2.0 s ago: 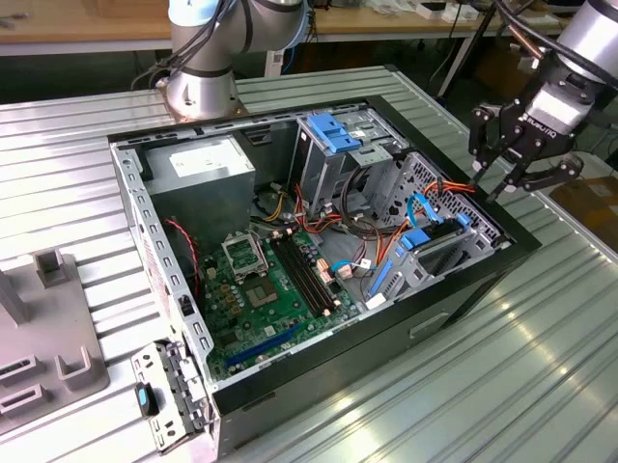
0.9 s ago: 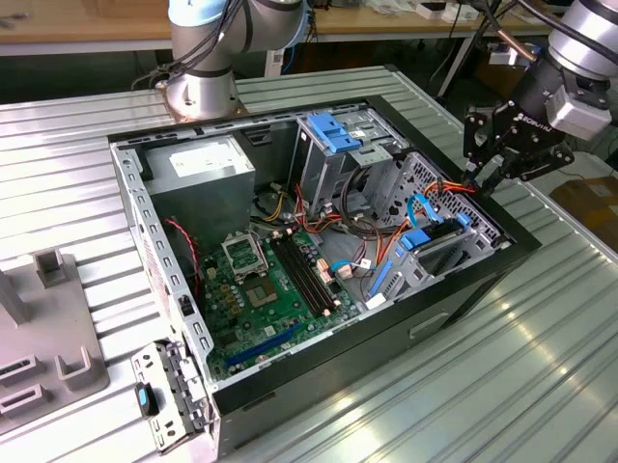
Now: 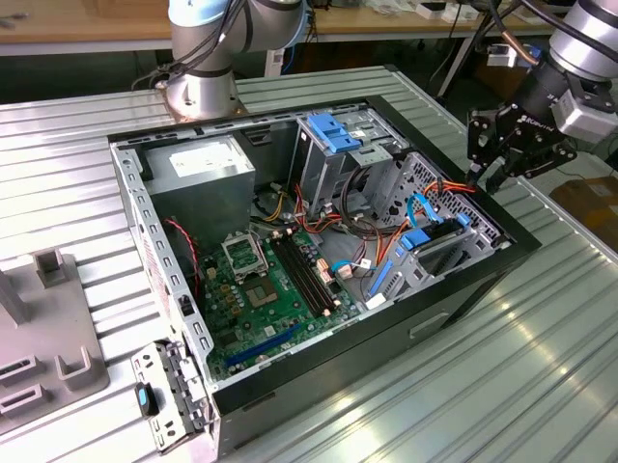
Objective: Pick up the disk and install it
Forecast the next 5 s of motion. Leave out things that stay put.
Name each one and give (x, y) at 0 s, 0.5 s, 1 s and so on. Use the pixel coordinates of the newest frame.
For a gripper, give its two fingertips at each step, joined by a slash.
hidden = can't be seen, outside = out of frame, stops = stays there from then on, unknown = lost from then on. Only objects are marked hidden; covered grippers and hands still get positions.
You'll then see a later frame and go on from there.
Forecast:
gripper: (474, 181)/(492, 187) (474, 182)/(493, 187) (474, 183)/(492, 188) (475, 183)/(490, 187) (480, 185)/(486, 186) (481, 185)/(485, 186) (483, 182)/(487, 183) (482, 180)/(487, 181) (472, 184)/(477, 185) stops

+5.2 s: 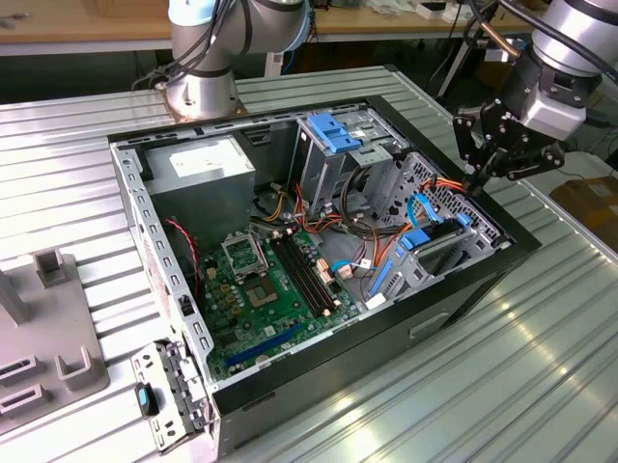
black SATA power connector with red and orange wires: (468, 190) (468, 190) (468, 191) (468, 191) (468, 192) (465, 192) (461, 194) (459, 195) (456, 193) (454, 195) (452, 197)
gripper: (472, 185)/(477, 187) (473, 186)/(478, 188) (474, 186)/(479, 189) (475, 187)/(479, 190) (475, 188)/(479, 191) (474, 189)/(479, 193) (468, 193)/(472, 196) (466, 193)/(470, 197) (464, 194)/(468, 197) (460, 192)/(463, 196) (459, 200)/(463, 203)

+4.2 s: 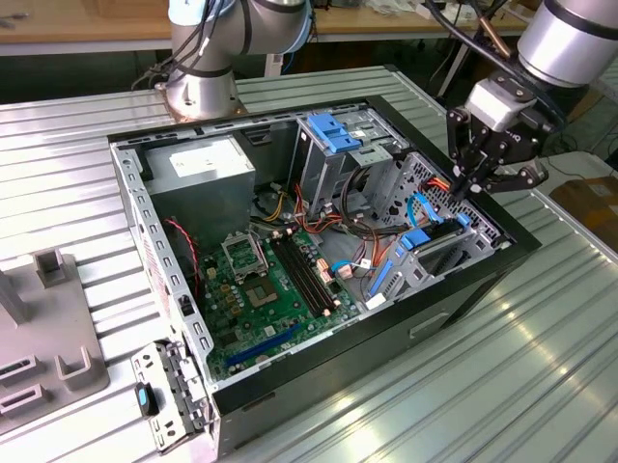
black SATA power connector with red and orange wires: (455, 193) (453, 196) (452, 199) (450, 201) (449, 204) (448, 207) (448, 209) stops
gripper: (462, 193)/(466, 196) (459, 196)/(463, 200) (461, 203)/(464, 206) (460, 206)/(463, 210) (454, 204)/(458, 208) (456, 209)/(459, 212) stops

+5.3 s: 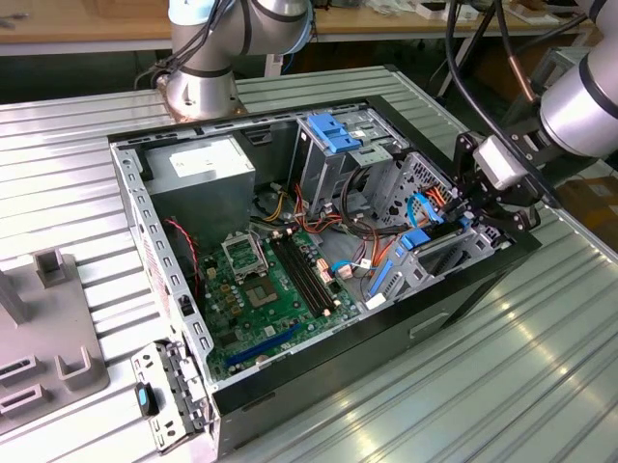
gripper: (454, 210)/(457, 214) (455, 211)/(458, 216) (453, 214)/(456, 218) (451, 217)/(454, 221) (449, 218)/(452, 222) (449, 218)/(452, 223) (446, 213)/(455, 228) (446, 207)/(457, 225) (449, 201)/(460, 218) (447, 195)/(458, 213) (439, 188)/(450, 204)

